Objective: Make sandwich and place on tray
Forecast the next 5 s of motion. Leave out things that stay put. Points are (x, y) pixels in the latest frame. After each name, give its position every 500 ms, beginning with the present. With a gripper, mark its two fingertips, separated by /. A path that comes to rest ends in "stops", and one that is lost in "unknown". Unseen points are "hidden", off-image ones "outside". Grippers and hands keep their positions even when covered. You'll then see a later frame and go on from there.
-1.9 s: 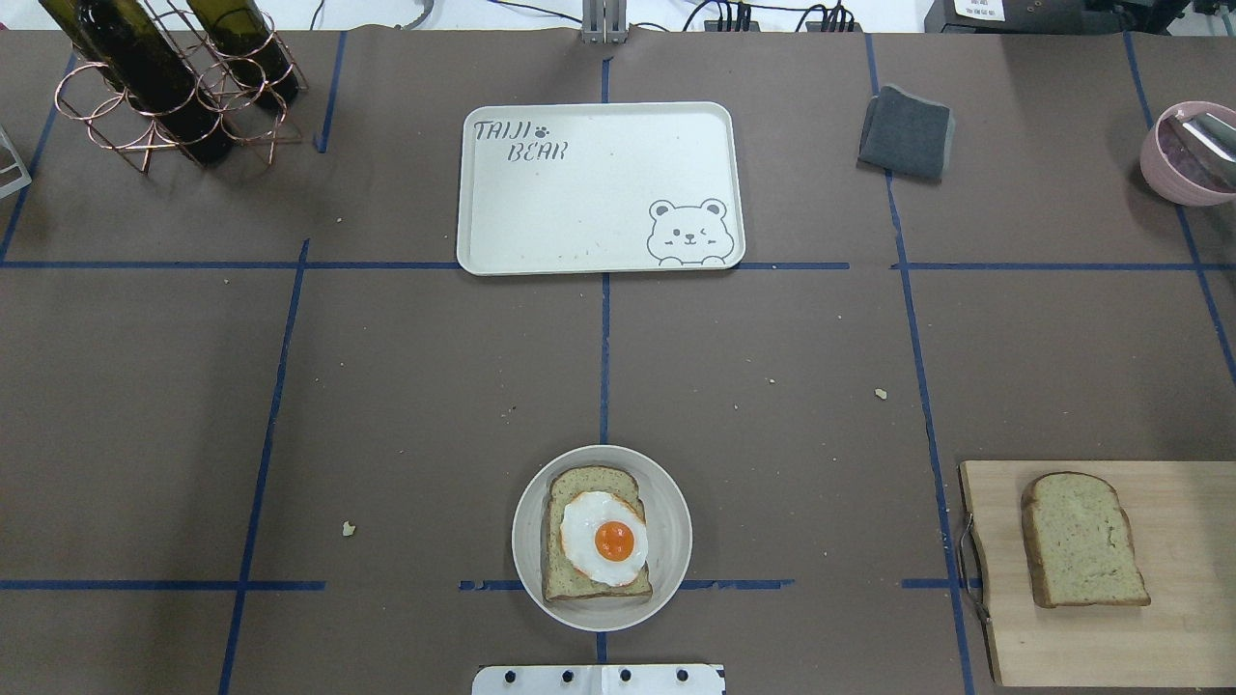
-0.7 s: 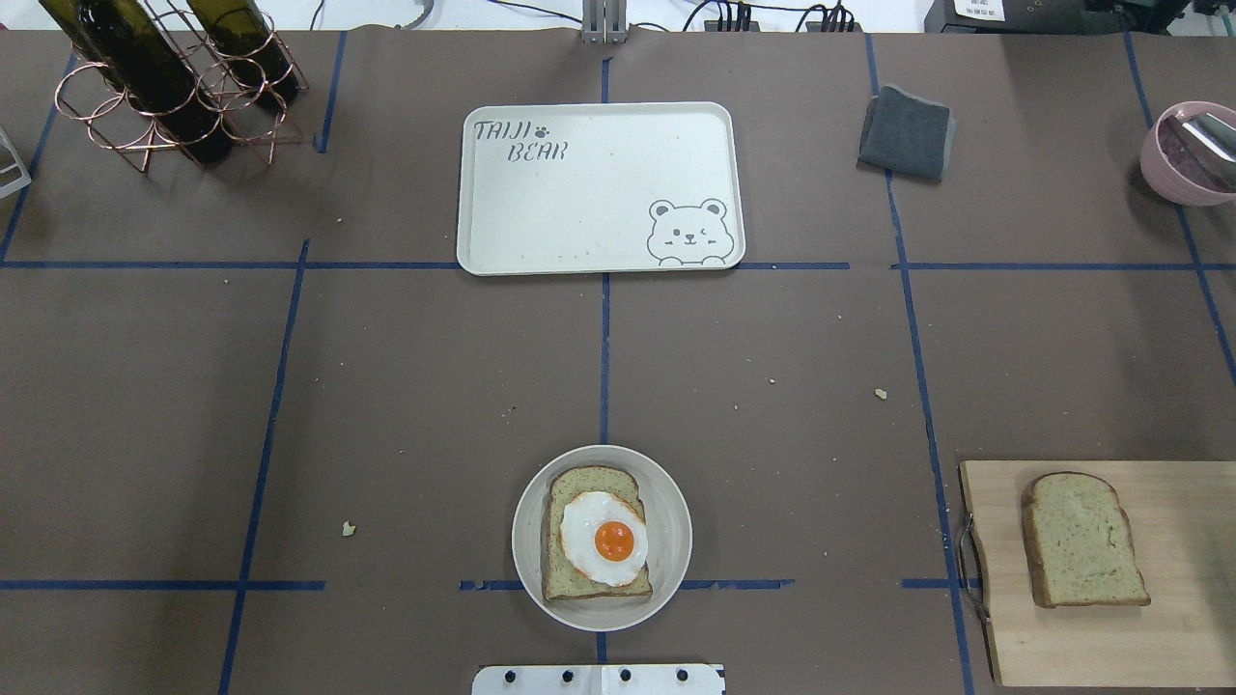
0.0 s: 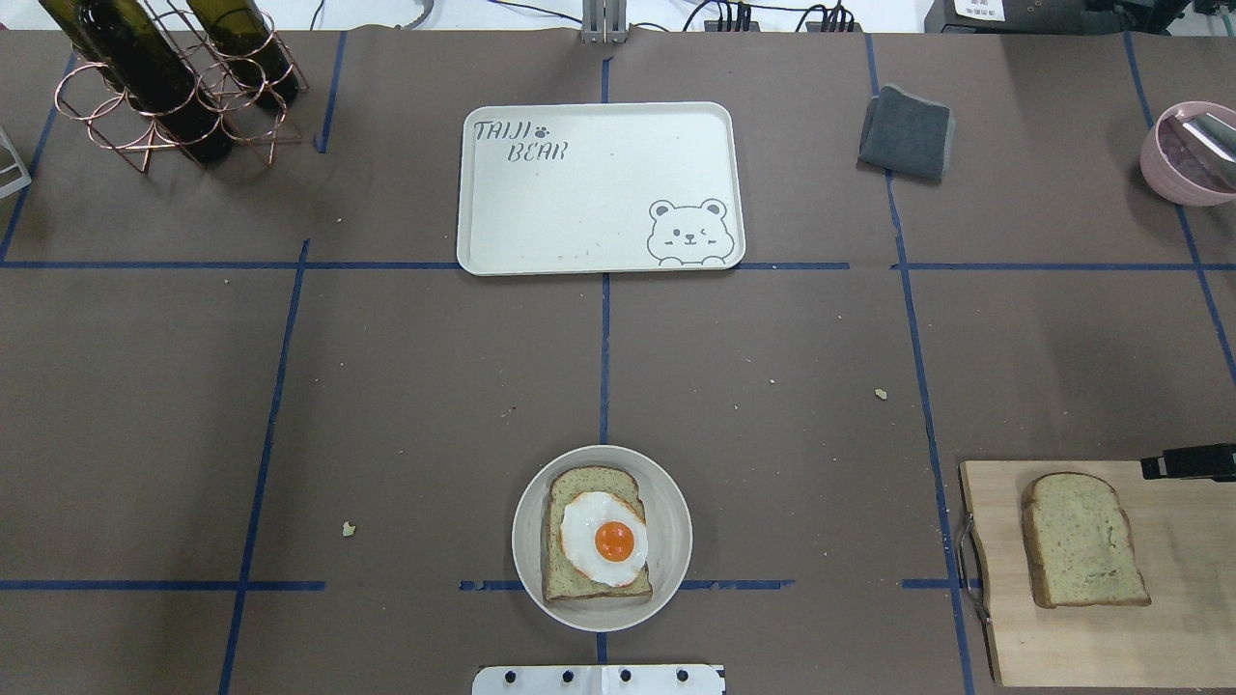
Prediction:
plain bread slice: (1083, 541) (1083, 541) (1083, 541) (1083, 541) (1076, 542) (1065, 543) (1033, 548) (947, 524) (778, 479) (627, 493) (589, 514)
robot's right gripper: (1146, 469)/(1211, 470) (1111, 500)/(1172, 503) (1102, 516)/(1155, 518) (1099, 522)/(1143, 523) (1093, 525)/(1130, 526) (1106, 529)/(1110, 529) (1095, 539)/(1099, 539) (1001, 509)/(1003, 509) (824, 451)/(826, 452) (660, 485)/(663, 486) (631, 504)/(634, 505)

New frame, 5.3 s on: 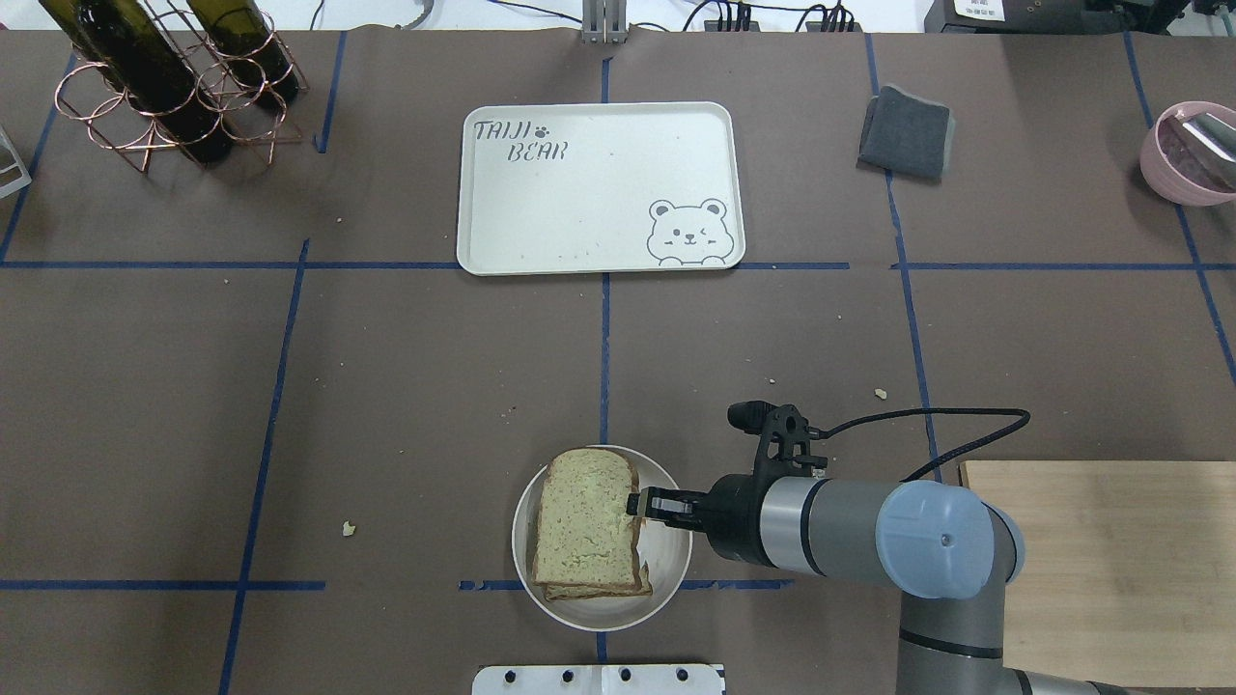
robot's left gripper: outside outside outside outside outside/(35, 245) (198, 305)/(250, 337) (362, 467)/(421, 475) (474, 517)/(498, 516) (504, 525)/(527, 524) (522, 536)/(541, 535) (536, 539)/(538, 539)
robot's right gripper: (630, 505)/(637, 507) (634, 483)/(683, 494) (740, 389)/(813, 409) (928, 326)/(1004, 324) (1200, 334)/outside outside outside stops

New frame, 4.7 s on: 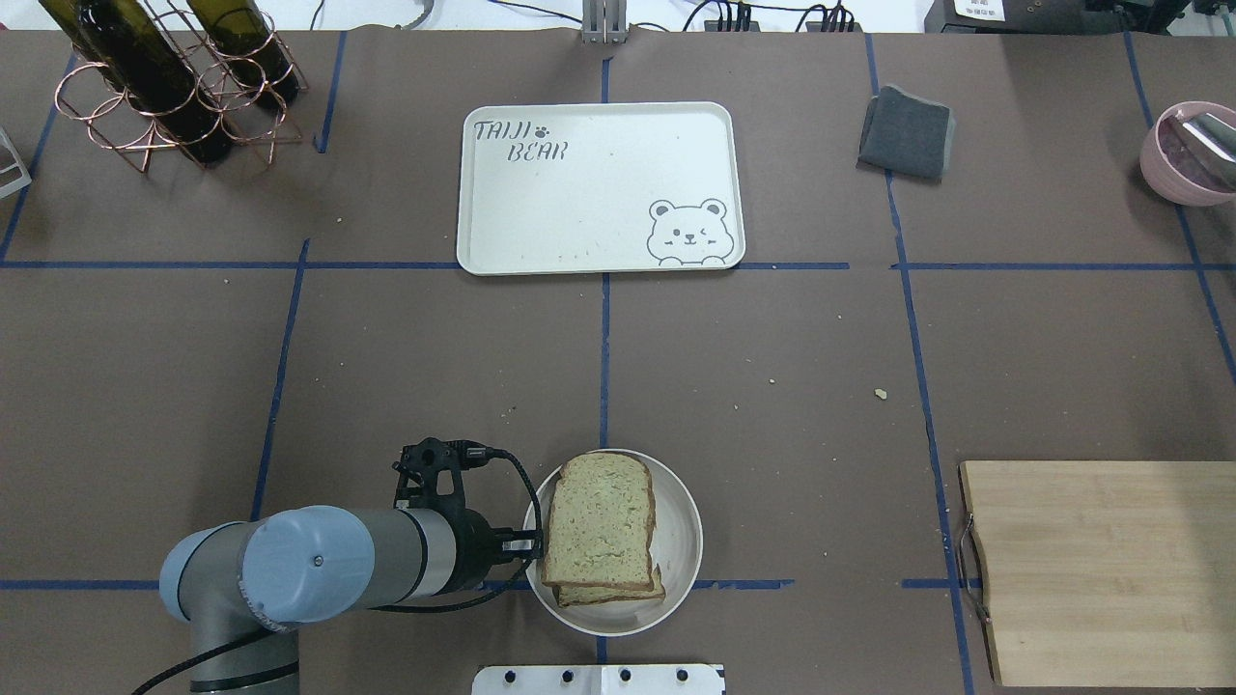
plain bread slice: (601, 521) (605, 494) (597, 346) (611, 217) (616, 162) (609, 165) (605, 172) stops
round white plate: (612, 543) (616, 516) (606, 373) (615, 245) (617, 189) stops
bread slice with egg: (606, 539) (611, 512) (600, 369) (610, 242) (614, 187) stops
fried egg: hidden hidden (605, 330) (617, 244) (620, 188) stops
robot's left gripper: (530, 540)/(539, 540) (537, 524)/(540, 524) (522, 387)/(524, 386) (534, 223)/(537, 222) (546, 180)/(548, 180) (541, 182)/(543, 182) (511, 167)/(558, 170) (422, 154)/(488, 169) (187, 133)/(259, 170) outside outside

